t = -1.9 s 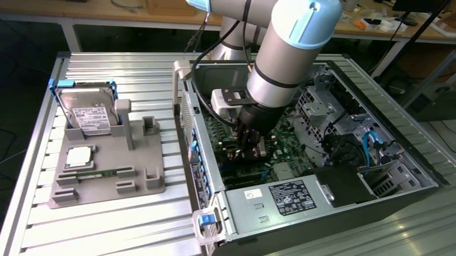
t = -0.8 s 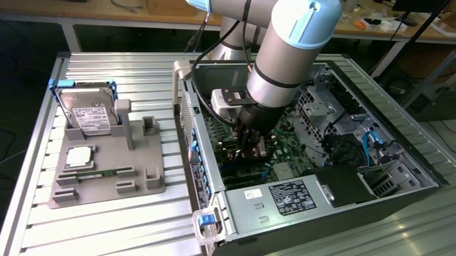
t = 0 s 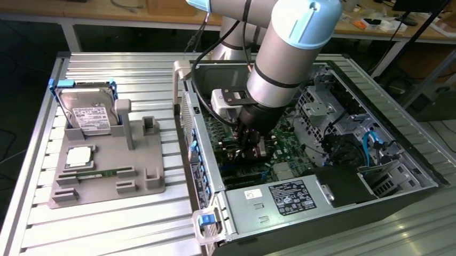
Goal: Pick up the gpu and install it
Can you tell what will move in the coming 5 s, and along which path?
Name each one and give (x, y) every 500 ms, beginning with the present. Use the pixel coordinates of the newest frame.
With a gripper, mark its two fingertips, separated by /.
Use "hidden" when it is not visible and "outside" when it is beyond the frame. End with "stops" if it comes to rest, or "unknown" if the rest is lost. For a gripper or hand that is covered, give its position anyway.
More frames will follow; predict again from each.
gripper: (240, 149)/(242, 156) (239, 148)/(242, 157) (239, 146)/(243, 159) (239, 145)/(243, 160) (239, 144)/(244, 159) (239, 142)/(244, 157) (239, 140)/(244, 155) (240, 137)/(245, 153) stops

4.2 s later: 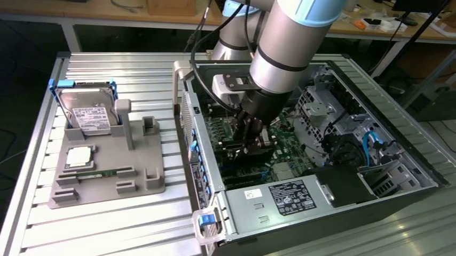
gripper: (240, 136)/(246, 152) (240, 136)/(246, 152) (240, 136)/(246, 152) (241, 136)/(247, 151) (241, 136)/(247, 151) (241, 136)/(247, 152) (241, 138)/(246, 150) (243, 142)/(245, 146) stops

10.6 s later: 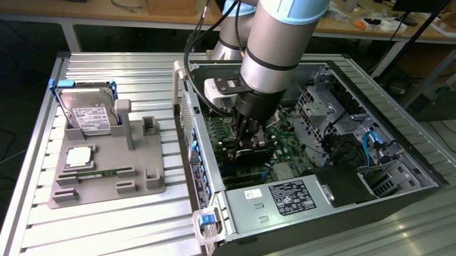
gripper: (241, 144)/(242, 144) (241, 144)/(241, 144) (240, 144)/(240, 144) (240, 144)/(240, 144) (241, 142)/(241, 142) (241, 141)/(241, 141) (242, 139)/(242, 139) (242, 139)/(242, 139) (235, 140)/(235, 140) (224, 141)/(224, 142) (221, 142)/(221, 142)

